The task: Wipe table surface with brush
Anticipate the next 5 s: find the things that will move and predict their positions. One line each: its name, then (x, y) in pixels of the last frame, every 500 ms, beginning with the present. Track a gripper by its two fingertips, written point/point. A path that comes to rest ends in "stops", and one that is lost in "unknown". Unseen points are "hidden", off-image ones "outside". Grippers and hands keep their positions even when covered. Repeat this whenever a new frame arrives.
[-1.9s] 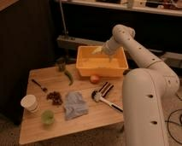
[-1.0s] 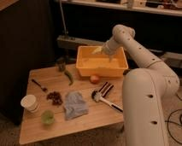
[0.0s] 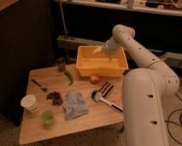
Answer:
robot's right gripper: (93, 55)/(107, 61) (96, 61)/(112, 65) (101, 78)/(119, 81) (105, 85)/(124, 89) (104, 98)/(121, 100) (107, 107)/(124, 107) (100, 109)/(117, 105) (98, 109)/(114, 105) (99, 109)/(114, 102) (102, 108)/(113, 102) (107, 105)/(110, 104)

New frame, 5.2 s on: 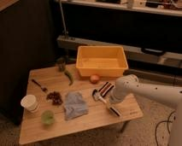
black and white dish brush: (106, 103) (104, 99) (96, 93) (94, 96) (92, 100) (92, 99) (91, 98) (86, 97) (83, 104) (92, 111) (106, 106)
blue-gray cloth: (75, 106) (75, 106) (75, 106) (75, 106) (75, 106) (74, 106) (74, 105) (72, 106) (67, 111) (66, 115) (66, 115)
robot's right gripper: (108, 104)/(109, 104) (106, 101)/(107, 101) (100, 96)/(101, 95) (95, 100)/(96, 99) (94, 102)/(95, 101) (95, 102)/(96, 101) (92, 98)/(93, 98) (87, 97)/(88, 96) (83, 106)/(84, 105) (95, 113)/(96, 113) (108, 108)/(109, 108)

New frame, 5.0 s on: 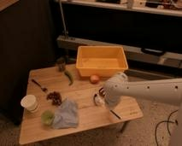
black and white dish brush: (106, 106) (102, 95) (89, 101) (93, 110) (104, 111) (102, 101) (89, 94) (82, 99) (90, 108) (97, 107) (105, 106)
blue-gray cloth: (66, 115) (66, 115) (66, 114) (68, 117) (70, 120) (70, 120) (70, 120) (70, 121) (72, 124) (74, 124) (77, 124)
robot's right gripper: (108, 108)/(109, 108) (102, 97)/(103, 96) (90, 101)/(91, 100) (92, 110)/(93, 110) (107, 116)/(108, 115) (106, 102)/(107, 101) (89, 95)/(90, 94) (81, 100)/(82, 99) (93, 111)/(94, 110) (112, 117)/(113, 117) (116, 112)/(117, 112)

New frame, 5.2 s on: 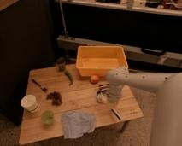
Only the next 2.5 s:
black and white dish brush: (108, 105) (91, 97) (74, 97) (80, 104) (89, 111) (106, 114)
blue-gray cloth: (78, 124) (78, 124) (78, 124) (78, 124) (79, 125) (81, 126)
robot's right gripper: (112, 108)/(113, 108) (93, 100)/(93, 99) (76, 99)/(77, 98) (75, 105)/(76, 105) (92, 114)/(92, 113) (112, 113)/(113, 113)

